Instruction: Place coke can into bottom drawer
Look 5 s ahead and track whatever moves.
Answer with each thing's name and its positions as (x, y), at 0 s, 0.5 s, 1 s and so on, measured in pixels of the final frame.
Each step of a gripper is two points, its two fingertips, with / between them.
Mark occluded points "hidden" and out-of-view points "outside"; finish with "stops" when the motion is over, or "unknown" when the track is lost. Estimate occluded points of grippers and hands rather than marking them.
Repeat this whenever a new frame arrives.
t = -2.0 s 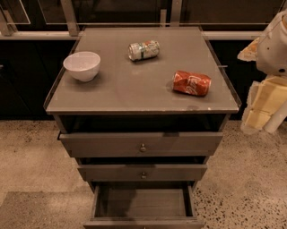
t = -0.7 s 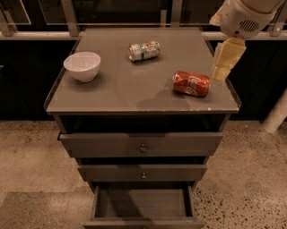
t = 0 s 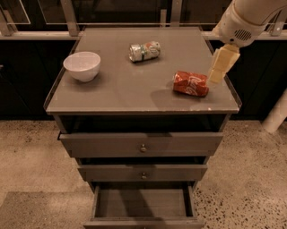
red coke can: (191, 84) (191, 84) (191, 84) (190, 85) (189, 85) (189, 85) (189, 86) (194, 93) (204, 104) (217, 117) (230, 129)
robot gripper: (211, 85)/(213, 31) (199, 92)/(205, 48) (185, 98)/(192, 62) (180, 102)/(186, 70) (177, 102)/(182, 77) (177, 99)/(181, 81) (178, 99)/(181, 83) (181, 103)/(184, 87) (189, 112)/(192, 96) (200, 123)/(203, 109) (210, 134)/(214, 121)

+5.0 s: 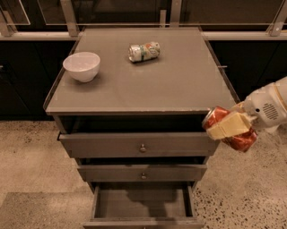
red coke can: (230, 129) (228, 130) (222, 148) (209, 176) (202, 186) (196, 190) (177, 192) (160, 199) (158, 203) (157, 206) (156, 208)
robot gripper: (210, 134)/(214, 121) (209, 135)/(212, 121) (203, 153)/(206, 140) (193, 179)/(196, 168) (187, 189)/(190, 178) (181, 191)/(184, 181) (164, 192)/(168, 184) (148, 199)/(152, 192) (147, 203)/(150, 195) (146, 204)/(149, 198) (145, 205)/(149, 201)

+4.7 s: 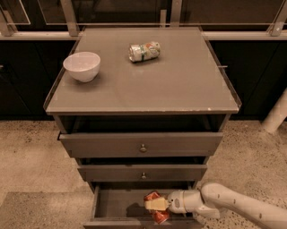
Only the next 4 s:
red coke can: (157, 208) (156, 209) (154, 206) (152, 203) stops
robot gripper: (145, 205)/(149, 200) (145, 205)/(149, 201) (144, 202)/(148, 200) (143, 199)/(147, 198) stops

